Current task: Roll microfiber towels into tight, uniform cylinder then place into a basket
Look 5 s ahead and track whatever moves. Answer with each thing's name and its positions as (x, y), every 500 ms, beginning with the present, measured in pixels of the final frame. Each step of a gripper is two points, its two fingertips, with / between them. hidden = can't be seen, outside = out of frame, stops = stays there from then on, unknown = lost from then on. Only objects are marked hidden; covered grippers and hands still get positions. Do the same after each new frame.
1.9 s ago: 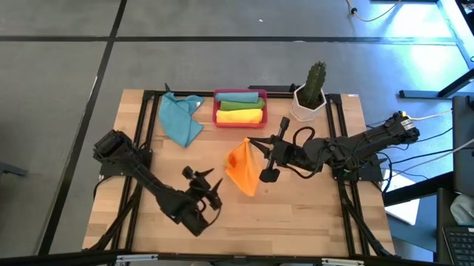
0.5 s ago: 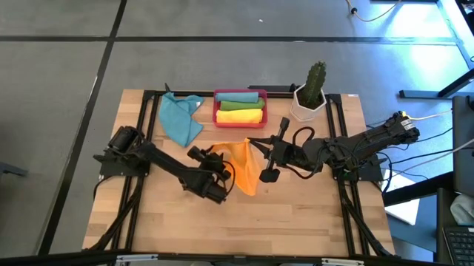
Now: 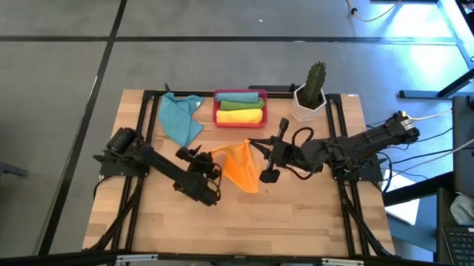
orange microfiber towel: (240, 165) (240, 165) (240, 165) (239, 165) (236, 167) (231, 173) (232, 181) (235, 180) (238, 178) (242, 173) (245, 164)
robot's left gripper: (201, 145)/(210, 151) (203, 150)/(211, 157) (207, 153)/(213, 159) (211, 158)/(211, 158) (208, 159)/(208, 159) (199, 160)/(199, 160) (188, 190)/(188, 190) (188, 202)/(188, 202) (188, 163)/(188, 163) (195, 146)/(195, 146) (205, 131)/(205, 131)
robot's right gripper: (248, 141)/(248, 141) (248, 141)/(248, 141) (248, 141)/(248, 141) (248, 141)/(248, 141) (250, 143)/(250, 143) (266, 160)/(266, 160) (280, 194)/(280, 194) (277, 208)/(277, 208) (283, 165)/(283, 165) (284, 152)/(284, 152) (293, 138)/(293, 138)

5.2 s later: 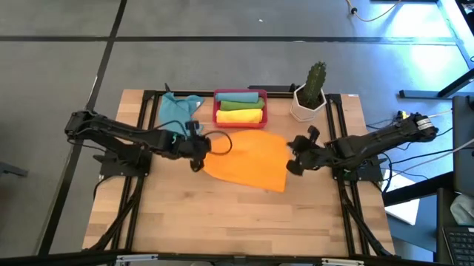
orange microfiber towel: (247, 160) (244, 183) (242, 183) (241, 183) (240, 185) (240, 190) stops
robot's left gripper: (207, 140)/(207, 140) (207, 184)/(207, 184) (194, 175)/(194, 175) (197, 158)/(197, 158) (198, 166)/(198, 166) (199, 184)/(199, 184) (193, 196)/(193, 196) (194, 198)/(193, 201) (201, 198)/(199, 205) (208, 186)/(207, 192) (216, 176)/(217, 182)
robot's right gripper: (287, 144)/(287, 144) (282, 189)/(282, 189) (286, 180)/(286, 180) (288, 160)/(288, 159) (284, 170)/(284, 170) (281, 194)/(281, 194) (281, 205)/(281, 204) (282, 208)/(282, 205) (283, 212)/(282, 204) (273, 194)/(273, 190) (271, 200)/(271, 199)

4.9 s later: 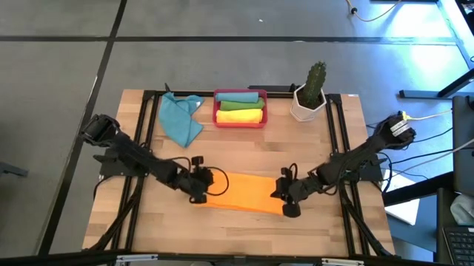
orange microfiber towel: (239, 192) (239, 192) (239, 192) (240, 195) (241, 199) (244, 190) (248, 177) (248, 177) (249, 178) (250, 179) (251, 182)
robot's left gripper: (213, 176)/(214, 182) (222, 178)/(222, 178) (215, 175)/(215, 176) (204, 184)/(204, 184) (205, 206)/(205, 206) (213, 211)/(213, 211) (223, 206)/(223, 206) (217, 194)/(217, 194) (208, 189)/(208, 189) (218, 206)/(218, 207) (227, 219)/(227, 220)
robot's right gripper: (271, 197)/(271, 196) (271, 205)/(271, 205) (272, 208)/(272, 208) (277, 207)/(277, 206) (281, 198)/(281, 198) (283, 179)/(283, 179) (273, 144)/(273, 144) (269, 176)/(269, 175) (274, 177)/(274, 176) (274, 180)/(274, 180) (268, 206)/(268, 205)

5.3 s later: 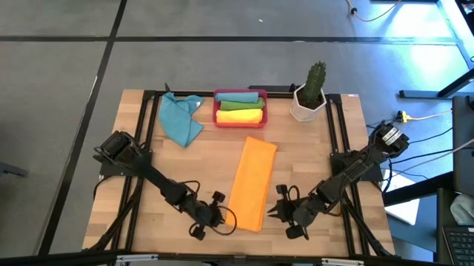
robot's left gripper: (225, 222)/(224, 222) (227, 220)/(225, 222) (227, 216)/(221, 221) (233, 220)/(227, 223) (232, 220)/(228, 222) (233, 220)/(232, 221) (239, 221)/(239, 221) (246, 206)/(246, 206) (249, 198)/(249, 198) stops
robot's right gripper: (269, 216)/(268, 214) (267, 214)/(266, 209) (267, 213)/(266, 208) (267, 212)/(266, 207) (266, 211)/(265, 205) (267, 215)/(266, 209) (268, 222)/(265, 214) (268, 226)/(264, 211) (261, 226)/(260, 211) (258, 225)/(259, 213) (264, 216)/(264, 212)

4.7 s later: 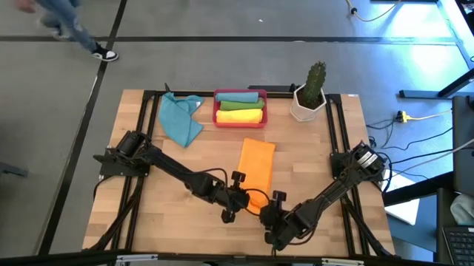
orange microfiber towel: (255, 177) (255, 178) (255, 182) (255, 185) (255, 188) (255, 186) stops
robot's left gripper: (247, 197)/(247, 197) (244, 202)/(243, 202) (233, 226)/(233, 226) (236, 199)/(236, 199) (247, 179)/(247, 179) (248, 160)/(248, 160) (246, 161)/(245, 163) (247, 159)/(246, 164) (244, 161)/(243, 167) (237, 185)/(235, 191) (236, 179)/(235, 185)
robot's right gripper: (263, 219)/(264, 208) (265, 217)/(265, 216) (261, 242)/(261, 242) (262, 223)/(262, 223) (273, 195)/(273, 195) (273, 175)/(273, 175) (274, 181)/(274, 180) (273, 175)/(274, 172) (270, 177)/(273, 167) (261, 192)/(261, 183) (256, 191)/(257, 184)

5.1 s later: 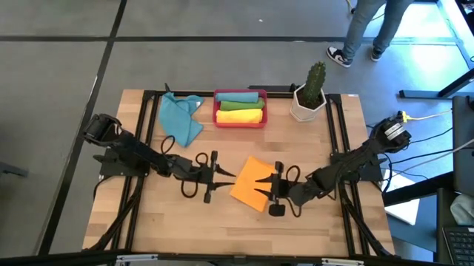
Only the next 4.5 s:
robot's left gripper: (236, 178)/(235, 183) (238, 178)/(237, 184) (237, 181)/(236, 187) (231, 190)/(230, 197) (230, 188)/(228, 195) (232, 181)/(231, 188) stops
robot's right gripper: (255, 190)/(256, 183) (250, 185)/(251, 178) (248, 186)/(249, 179) (247, 189)/(247, 182) (246, 193)/(247, 186) (243, 196)/(244, 190) (251, 203)/(250, 200) (248, 208)/(248, 207) (251, 211)/(251, 209) (251, 211)/(251, 209)

